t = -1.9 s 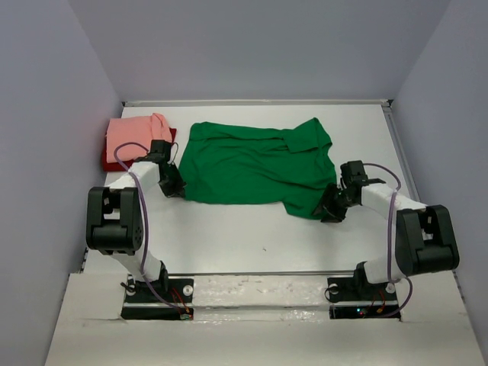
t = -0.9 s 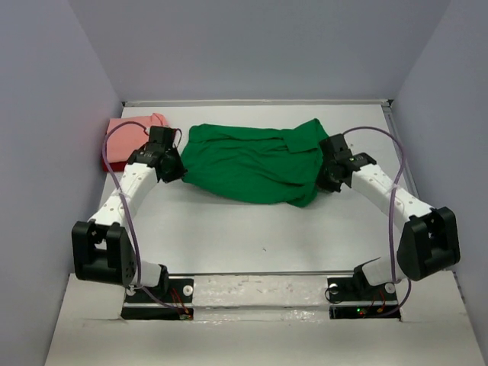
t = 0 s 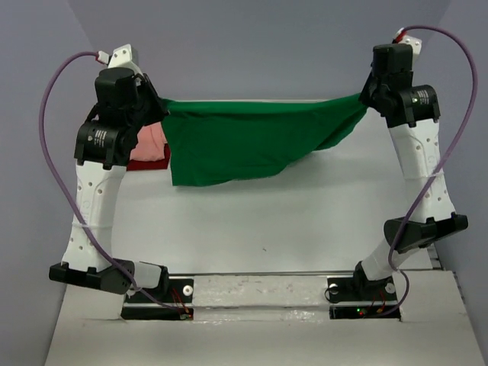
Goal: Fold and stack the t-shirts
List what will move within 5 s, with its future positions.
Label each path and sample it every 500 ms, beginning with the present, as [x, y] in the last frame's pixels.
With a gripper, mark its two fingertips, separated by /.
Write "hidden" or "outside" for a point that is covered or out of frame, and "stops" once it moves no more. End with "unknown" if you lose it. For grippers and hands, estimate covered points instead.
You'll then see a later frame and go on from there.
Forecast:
green t-shirt: [249, 137] [271, 133] [258, 155] [276, 138] [262, 177] [273, 157] [267, 134] [269, 168] [272, 171] [276, 155] [271, 177]
robot's left gripper: [163, 102]/[163, 102] [136, 90]/[136, 90] [158, 85]/[158, 85] [114, 115]/[114, 115] [139, 107]/[139, 107] [189, 96]/[189, 96] [147, 117]/[147, 117] [154, 125]/[154, 125] [207, 94]/[207, 94] [166, 119]/[166, 119] [180, 103]/[180, 103]
robot's right gripper: [375, 94]/[375, 94] [415, 86]/[415, 86] [377, 82]/[377, 82] [443, 109]/[443, 109] [410, 102]/[410, 102] [377, 84]/[377, 84] [415, 110]/[415, 110] [410, 124]/[410, 124] [364, 91]/[364, 91] [430, 127]/[430, 127] [397, 118]/[397, 118]

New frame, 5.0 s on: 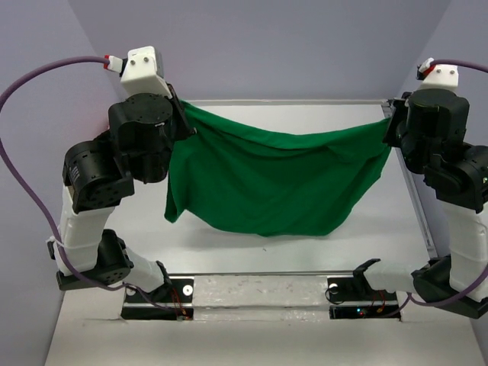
green t-shirt: [271, 177] [284, 156] [286, 156] [290, 162] [285, 160] [280, 158] [273, 157] [260, 160] [252, 167] [249, 174] [250, 180]
robot's left gripper: [180, 103]/[180, 103] [173, 103]/[173, 103] [149, 85]/[149, 85] [188, 118]/[188, 118] [165, 76]/[165, 76] [201, 80]/[201, 80] [177, 89]/[177, 89] [160, 108]/[160, 108] [138, 118]/[138, 118] [167, 95]/[167, 95] [127, 131]/[127, 131]
robot's right gripper: [397, 118]/[397, 118] [406, 93]/[406, 93] [436, 45]/[436, 45] [389, 78]/[389, 78] [398, 65]/[398, 65] [351, 89]/[351, 89] [356, 119]/[356, 119] [382, 138]/[382, 138] [411, 148]/[411, 148] [365, 110]/[365, 110] [395, 163]/[395, 163]

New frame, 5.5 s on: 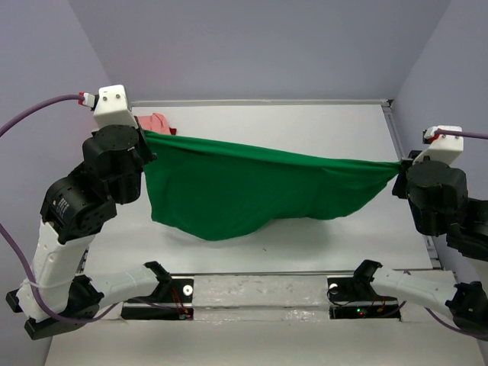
green t-shirt: [252, 186] [252, 182] [254, 176] [274, 173] [271, 183] [271, 174] [265, 161] [261, 158] [262, 160] stops
robot's left gripper: [136, 131]/[136, 131] [135, 126]/[135, 126] [165, 107]/[165, 107] [188, 133]/[188, 133] [172, 124]/[172, 124] [168, 105]/[168, 105] [162, 99]/[162, 99] [171, 79]/[171, 79] [191, 78]/[191, 78] [172, 84]/[172, 84] [177, 88]/[177, 88]
robot's right gripper: [405, 163]/[405, 163] [403, 150]/[403, 150] [381, 132]/[381, 132] [408, 126]/[408, 126] [395, 136]/[395, 136] [380, 135]/[380, 135] [402, 124]/[402, 124] [389, 94]/[389, 94] [398, 85]/[398, 85] [400, 108]/[400, 108] [413, 117]/[413, 117]

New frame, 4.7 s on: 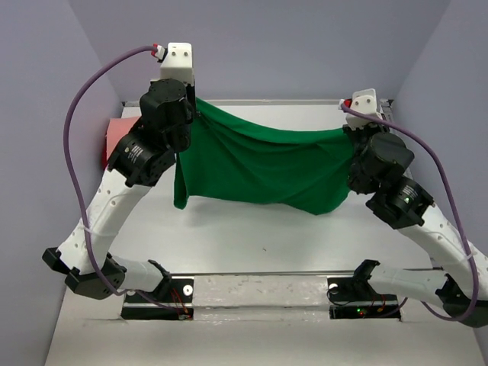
green t-shirt: [264, 163] [259, 164] [252, 166] [247, 168] [249, 171] [262, 167] [269, 164] [257, 174] [257, 173] [264, 165] [277, 157]
robot's left gripper: [180, 87]/[180, 87] [171, 90]/[171, 90] [157, 97]/[157, 97] [159, 101]/[159, 101] [165, 103]/[165, 103] [163, 107]/[163, 107] [152, 110]/[152, 110] [154, 115]/[154, 115] [158, 113]/[158, 113] stops
robot's right gripper: [385, 118]/[385, 118] [427, 129]/[427, 129] [394, 122]/[394, 122] [359, 128]/[359, 128] [330, 145]/[330, 145] [368, 142]/[368, 142] [385, 138]/[385, 138] [380, 130]/[380, 130] [357, 148]/[357, 148] [396, 135]/[396, 135] [393, 116]/[393, 116]

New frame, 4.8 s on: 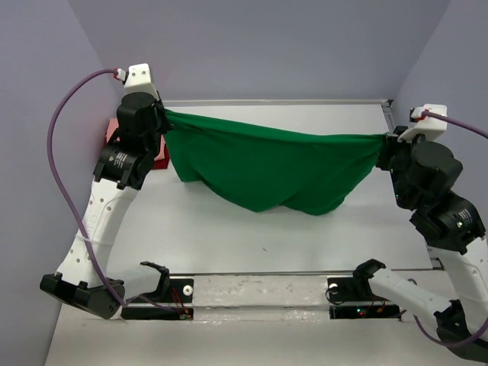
green t-shirt: [270, 161] [284, 157] [285, 163] [277, 170] [270, 176] [269, 179] [279, 175] [268, 174] [261, 174] [253, 175] [253, 167]
robot's left gripper: [157, 110]/[157, 110] [157, 109]/[157, 109] [158, 104]/[158, 104] [159, 106]/[159, 106] [162, 107]/[162, 107] [166, 107]/[166, 107] [173, 104]/[173, 104] [167, 118]/[167, 118] [184, 127]/[184, 127] [174, 112]/[174, 112] [183, 111]/[183, 111]
robot's right gripper: [390, 134]/[390, 134] [388, 117]/[388, 117] [402, 106]/[402, 106] [362, 145]/[362, 145] [373, 174]/[373, 174] [375, 184]/[375, 184] [379, 129]/[379, 129] [380, 131]/[380, 131] [382, 132]/[382, 132] [341, 131]/[341, 131] [328, 108]/[328, 108]

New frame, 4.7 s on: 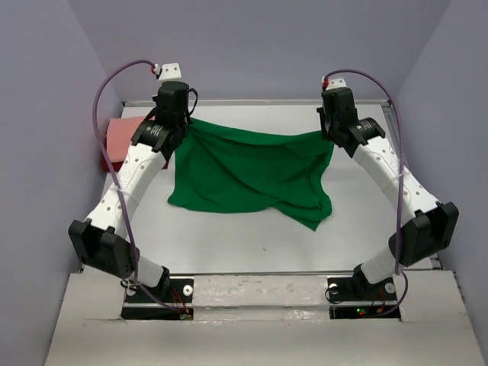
green t-shirt: [252, 173] [253, 164] [255, 158] [255, 162] [255, 165] stops
robot's left gripper: [176, 112]/[176, 112] [183, 111]/[183, 111] [184, 96]/[184, 96] [186, 119]/[186, 119] [188, 128]/[188, 128] [169, 139]/[193, 135] [166, 144]/[191, 137] [166, 164]/[189, 155] [165, 156]/[188, 147] [166, 155]/[190, 146] [165, 150]/[189, 141]
robot's right gripper: [334, 127]/[334, 127] [331, 108]/[331, 108] [330, 101]/[330, 101] [322, 127]/[322, 127] [312, 143]/[312, 143] [309, 149]/[324, 148] [305, 188]/[321, 188] [305, 195]/[318, 200] [308, 198]/[317, 206] [309, 213]/[319, 220] [304, 204]/[313, 209]

